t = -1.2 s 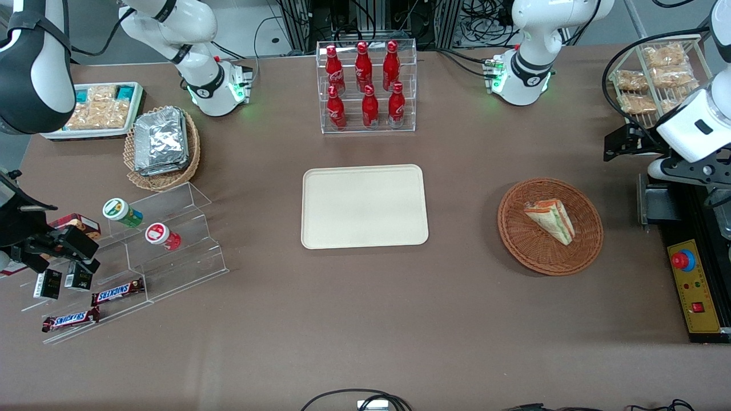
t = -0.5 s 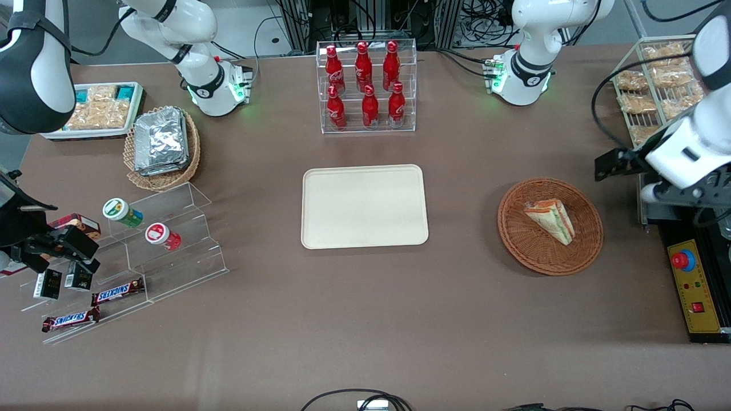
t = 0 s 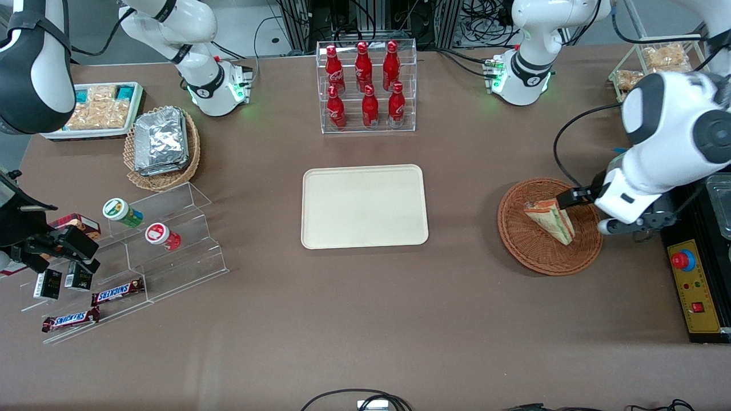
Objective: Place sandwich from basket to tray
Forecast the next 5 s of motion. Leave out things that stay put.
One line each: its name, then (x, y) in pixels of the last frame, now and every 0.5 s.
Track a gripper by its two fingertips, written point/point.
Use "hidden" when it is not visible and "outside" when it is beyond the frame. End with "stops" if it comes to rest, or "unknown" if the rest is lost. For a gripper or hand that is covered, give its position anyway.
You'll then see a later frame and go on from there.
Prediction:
wrapped triangular sandwich: (552, 219) (552, 219) (552, 219) (552, 219) (553, 219) (557, 220) (559, 222) (511, 220) (455, 211) (417, 204) (401, 201)
gripper: (561, 206)/(598, 200) (546, 212)/(576, 200) (549, 217)/(573, 200) (547, 228)/(565, 207) (543, 226)/(557, 210) (546, 222)/(553, 215) (554, 217)/(558, 214) (507, 211)/(513, 209) (448, 194)/(455, 194) (411, 189)/(417, 189) (393, 194)/(399, 194)

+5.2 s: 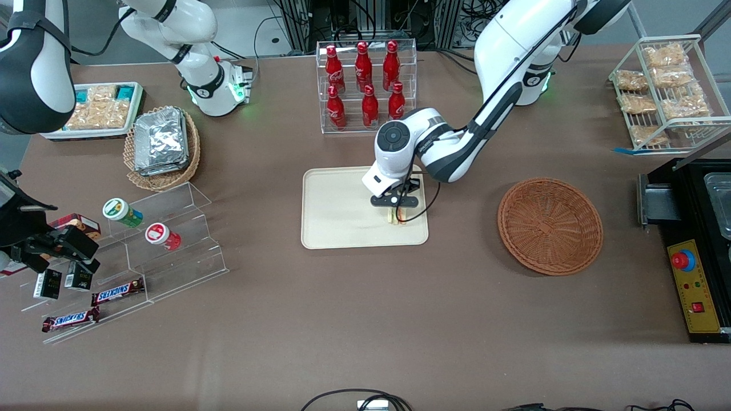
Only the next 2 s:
gripper: (394, 194)/(399, 194) (387, 196)/(408, 195) (404, 220)/(436, 214) (472, 236)/(506, 220) (533, 210)/(574, 198)

